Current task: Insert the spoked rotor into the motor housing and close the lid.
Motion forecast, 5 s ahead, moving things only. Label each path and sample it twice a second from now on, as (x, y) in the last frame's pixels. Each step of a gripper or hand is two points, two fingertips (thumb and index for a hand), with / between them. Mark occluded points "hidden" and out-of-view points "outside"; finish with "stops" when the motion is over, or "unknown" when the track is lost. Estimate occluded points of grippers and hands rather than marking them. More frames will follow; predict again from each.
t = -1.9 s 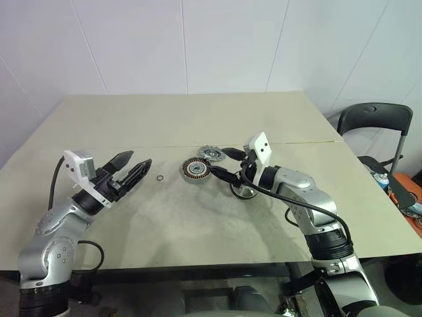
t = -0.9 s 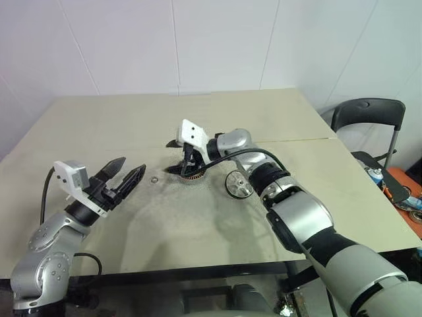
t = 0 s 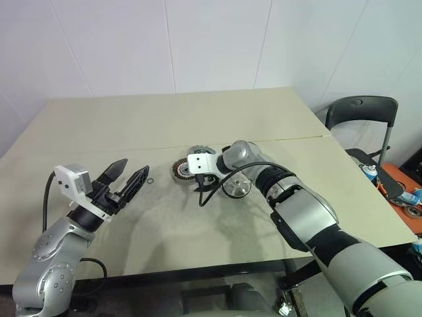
motor housing with copper coils: (187, 171) (185, 172) (185, 172) (187, 182) (189, 192) (191, 196) (194, 201) (197, 200) (198, 199) (200, 175) (197, 168)
gray metal motor lid: (202, 154) (200, 155) (200, 155) (199, 163) (199, 171) (200, 173) (201, 176) (204, 175) (205, 175) (202, 153) (197, 149)
left gripper: (128, 159)/(148, 166) (131, 160)/(152, 167) (131, 160)/(152, 166) (133, 159)/(153, 165) (140, 160)/(161, 166) (143, 159)/(163, 166) (146, 158)/(166, 165) (130, 153)/(151, 161) (133, 150)/(154, 159) (140, 149)/(160, 158) (139, 149)/(159, 158)
right gripper: (193, 191)/(191, 166) (193, 189)/(191, 169) (189, 186)/(189, 173) (194, 194)/(193, 180) (199, 203)/(197, 190) (203, 210)/(198, 197) (207, 217)/(199, 203) (200, 190)/(199, 178) (231, 161)/(237, 152) (255, 151)/(263, 143) (236, 153)/(243, 142)
human hand: outside outside outside outside outside outside outside (290, 131)/(287, 125) (245, 163)/(229, 159) (211, 160)/(190, 160) (254, 137)/(237, 129)

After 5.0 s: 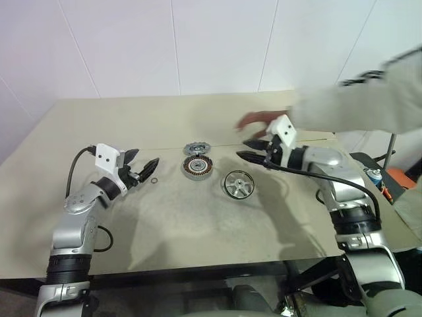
motor housing with copper coils: (197, 168) (197, 168) (197, 168) (196, 168) (194, 168) (200, 162) (197, 179) (198, 198) (200, 201) (204, 200) (204, 200)
gray metal motor lid: (197, 149) (197, 149) (197, 149) (196, 149) (193, 149) (212, 145) (208, 160) (202, 173) (202, 176) (206, 175) (206, 174)
left gripper: (139, 149)/(159, 158) (128, 147)/(148, 153) (126, 150)/(147, 154) (123, 153)/(146, 157) (122, 155)/(144, 158) (122, 154)/(145, 157) (123, 151)/(146, 155) (127, 152)/(148, 155) (130, 150)/(151, 154) (125, 156)/(146, 164) (138, 152)/(156, 160)
right gripper: (236, 153)/(243, 142) (193, 166)/(195, 151) (195, 176)/(196, 160) (197, 184)/(196, 168) (200, 181)/(198, 168) (203, 179)/(202, 166) (205, 192)/(202, 181) (211, 208)/(206, 197) (214, 200)/(208, 189) (221, 148)/(224, 141) (220, 139)/(226, 133)

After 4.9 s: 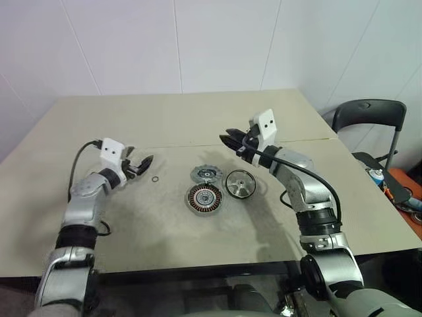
small metal ring: (155, 179) (154, 179) (156, 178) (157, 179) (158, 179) (159, 179) (159, 178) (160, 178) (159, 177) (186, 179) (206, 186)
left gripper: (134, 147)/(153, 156) (151, 168)/(166, 178) (149, 172)/(165, 182) (150, 172)/(166, 181) (151, 172)/(167, 180) (152, 172)/(168, 180) (155, 173)/(165, 178) (158, 174)/(162, 176) (156, 173)/(161, 176) (185, 175)/(189, 181) (205, 182)/(208, 188)
right gripper: (220, 136)/(226, 130) (220, 149)/(226, 143) (218, 151)/(225, 145) (219, 156)/(226, 150) (220, 162)/(226, 155) (222, 167)/(228, 161) (221, 168)/(227, 161) (220, 168)/(227, 162) (220, 168)/(226, 162) (218, 160)/(224, 154) (232, 151)/(239, 144)

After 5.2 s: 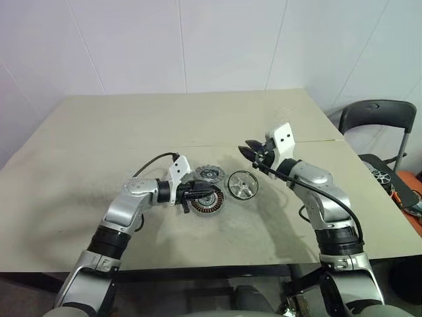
small metal ring: (214, 189) (208, 196) (209, 197) (210, 196) (209, 196) stops
left gripper: (212, 185)/(215, 191) (205, 190)/(208, 197) (207, 193)/(210, 199) (208, 190)/(211, 197) (207, 190)/(212, 198) (207, 189)/(213, 200) (206, 188)/(214, 203) (186, 177)/(195, 189) (151, 157)/(162, 161) (149, 164)/(160, 168) (149, 168)/(160, 172)
right gripper: (238, 147)/(245, 141) (246, 151)/(253, 145) (246, 151)/(253, 145) (246, 154)/(253, 149) (245, 155)/(252, 150) (244, 157)/(250, 151) (243, 158)/(249, 152) (232, 166)/(238, 161) (210, 186)/(212, 183) (196, 185)/(198, 181) (193, 190)/(195, 186)

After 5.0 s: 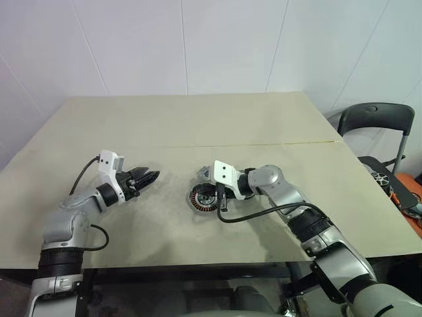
left gripper: (149, 168)/(160, 172) (151, 166)/(162, 171) (152, 167)/(164, 171) (155, 168)/(165, 172) (156, 168)/(166, 173) (157, 168)/(168, 172) (159, 167)/(170, 172) (160, 168)/(171, 172) (162, 169)/(172, 173) stops
right gripper: (193, 190)/(195, 186) (198, 197)/(200, 194) (214, 198)/(215, 195) (209, 200)/(210, 197) (204, 200)/(205, 197) (201, 199)/(202, 196) stops

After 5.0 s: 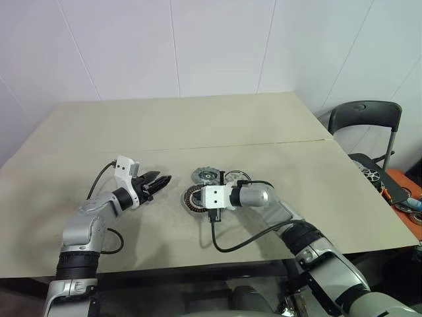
left gripper: (160, 172)/(171, 176) (162, 173)/(173, 177) (162, 172)/(173, 176) (160, 174)/(171, 178) (161, 172)/(172, 176) (160, 172)/(171, 176) (158, 170)/(169, 175) (158, 172)/(169, 176) (159, 172)/(170, 176) (156, 167)/(167, 171) (151, 160)/(162, 164)
right gripper: (200, 197)/(200, 194) (194, 190)/(196, 187) (196, 192)/(197, 188) (191, 186)/(193, 182) (196, 197)/(197, 193) (201, 184)/(204, 180) (190, 190)/(192, 186) (195, 193)/(196, 190) (195, 180)/(198, 177) (221, 178)/(227, 174) (254, 163)/(263, 158)

